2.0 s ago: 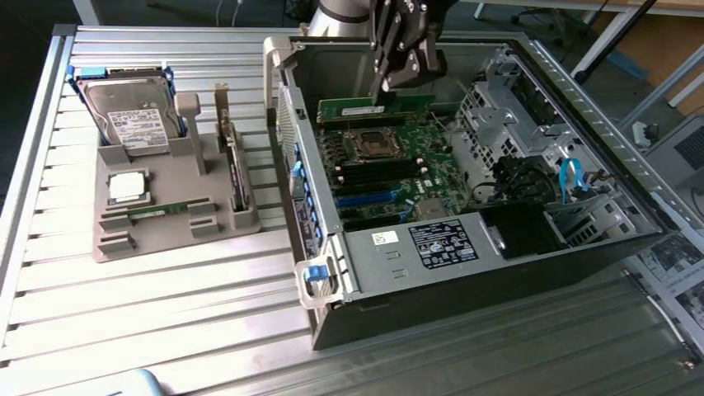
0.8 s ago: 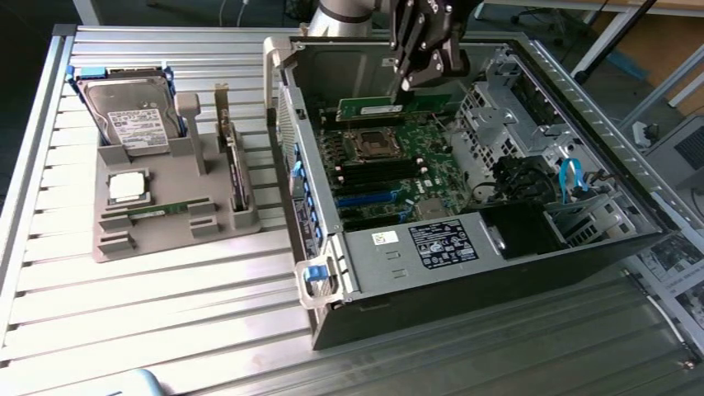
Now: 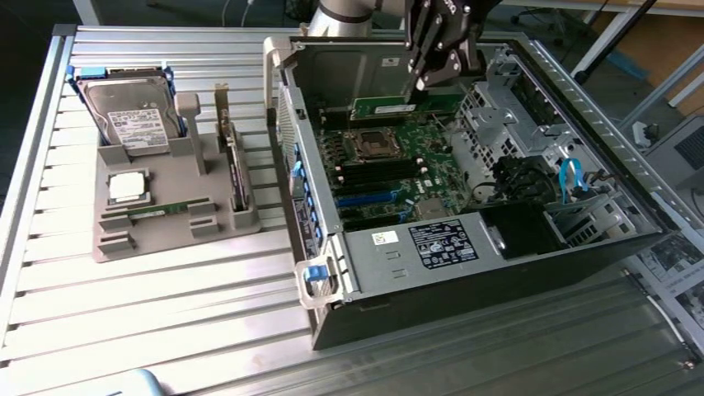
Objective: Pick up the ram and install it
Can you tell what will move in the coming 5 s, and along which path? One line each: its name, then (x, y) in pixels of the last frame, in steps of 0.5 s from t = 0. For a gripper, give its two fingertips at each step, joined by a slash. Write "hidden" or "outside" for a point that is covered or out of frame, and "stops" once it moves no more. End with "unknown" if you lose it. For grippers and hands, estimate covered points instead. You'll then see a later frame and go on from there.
green RAM stick: (407, 107) (415, 106) (424, 106) (432, 105) (440, 105) (449, 105) (458, 104) (465, 103) (474, 103) (482, 102) (490, 102)
black robot gripper: (416, 102)/(412, 97) (425, 102)/(421, 96) (433, 101)/(430, 96) (442, 101)/(438, 95) (450, 100)/(447, 95) (459, 100)/(456, 95) (468, 100)/(465, 94) (476, 99)/(473, 93) (485, 98)/(482, 93) (494, 98)/(490, 92) (502, 98)/(498, 92)

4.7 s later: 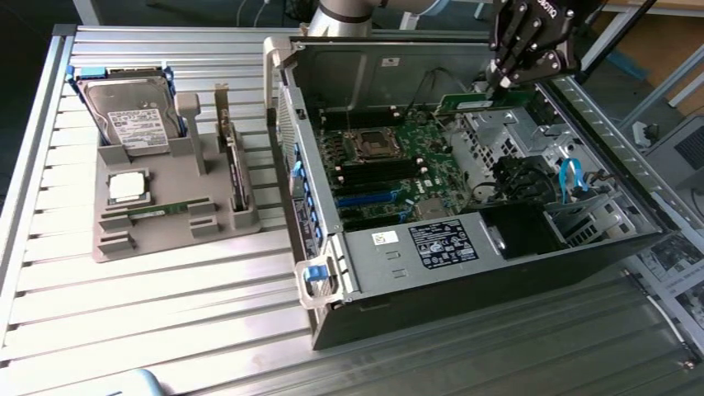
green RAM stick: (485, 102) (493, 102) (500, 102) (506, 101) (516, 101) (525, 100) (533, 99) (541, 99) (544, 99) (542, 99) (538, 98)
black robot gripper: (497, 98)/(493, 92) (506, 98)/(501, 92) (513, 97)/(509, 92) (520, 97)/(516, 91) (529, 96)/(525, 91) (538, 96)/(534, 90) (547, 95)/(543, 90) (557, 95)/(552, 89) (559, 95)/(555, 89) (557, 94)/(553, 89) (552, 93)/(548, 88)

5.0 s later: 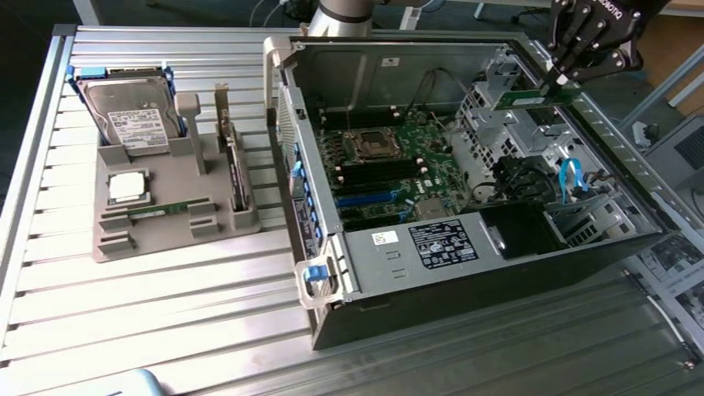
green RAM stick: (538, 98) (537, 98) (537, 98) (536, 98) (532, 98) (523, 99) (514, 100) (510, 100) (507, 101) (502, 101) (498, 102)
black robot gripper: (552, 93)/(548, 88) (551, 93)/(547, 88) (550, 93)/(546, 88) (549, 93)/(545, 88) (545, 94)/(541, 88) (536, 95)/(531, 89) (527, 96)/(522, 90) (522, 96)/(518, 90) (519, 96)/(514, 91) (515, 97)/(510, 91) (511, 98)/(506, 93)

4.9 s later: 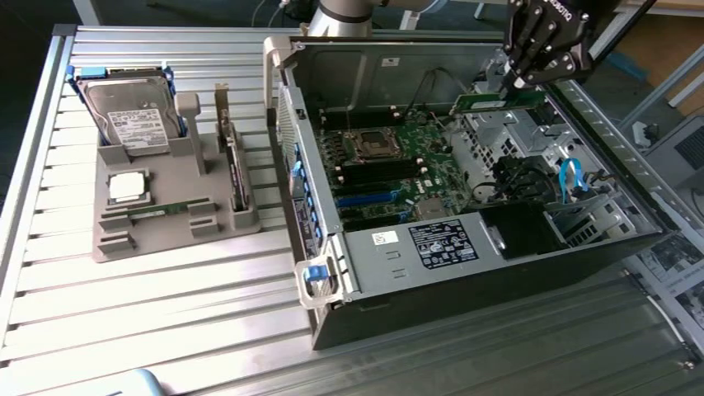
green RAM stick: (499, 102) (495, 103) (489, 104) (484, 106) (478, 108) (472, 110) (466, 112) (463, 114) (459, 116) (455, 118) (452, 121)
black robot gripper: (512, 98)/(507, 92) (507, 99)/(502, 93) (501, 100)/(497, 94) (495, 102)/(491, 97) (488, 104)/(484, 99) (482, 107)/(478, 101) (475, 109)/(472, 103) (472, 111)/(468, 105) (468, 113)/(465, 107) (464, 115)/(461, 109) (461, 117)/(457, 112)

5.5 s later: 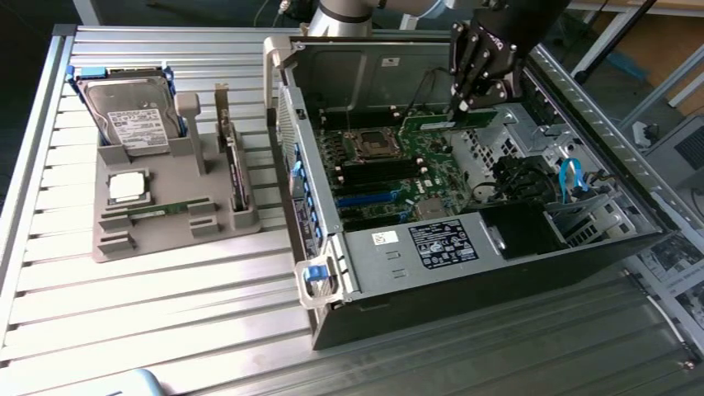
green RAM stick: (449, 122) (446, 124) (443, 126) (440, 129) (437, 131) (435, 133) (432, 135) (430, 136) (428, 138) (425, 140) (423, 142)
black robot gripper: (458, 119)/(454, 113) (455, 121)/(452, 115) (452, 123)/(449, 118) (448, 126)/(445, 120) (445, 128)/(442, 122) (441, 130)/(439, 124) (439, 131)/(437, 126) (437, 133)/(435, 128) (434, 135)/(432, 129) (432, 137)/(430, 131) (429, 139)/(427, 134)

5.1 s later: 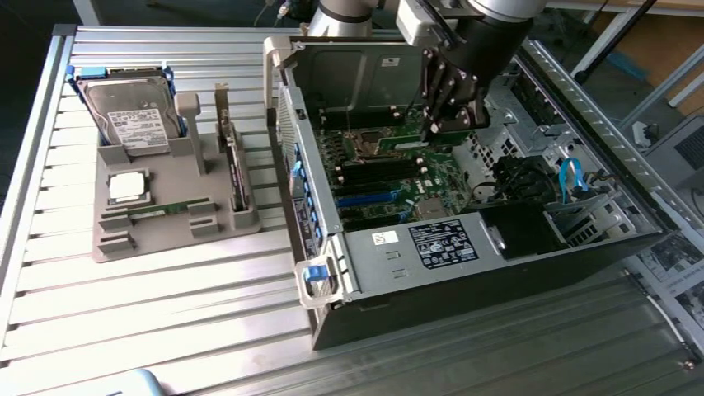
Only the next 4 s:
green RAM stick: (422, 142) (420, 144) (419, 146) (417, 148) (415, 150) (413, 151) (411, 153) stops
black robot gripper: (429, 140)/(427, 134) (427, 142)/(425, 136) (425, 144)/(423, 138) (424, 145)/(422, 140) (422, 147)/(420, 142) (421, 149)/(418, 144) (419, 151)/(417, 146) stops

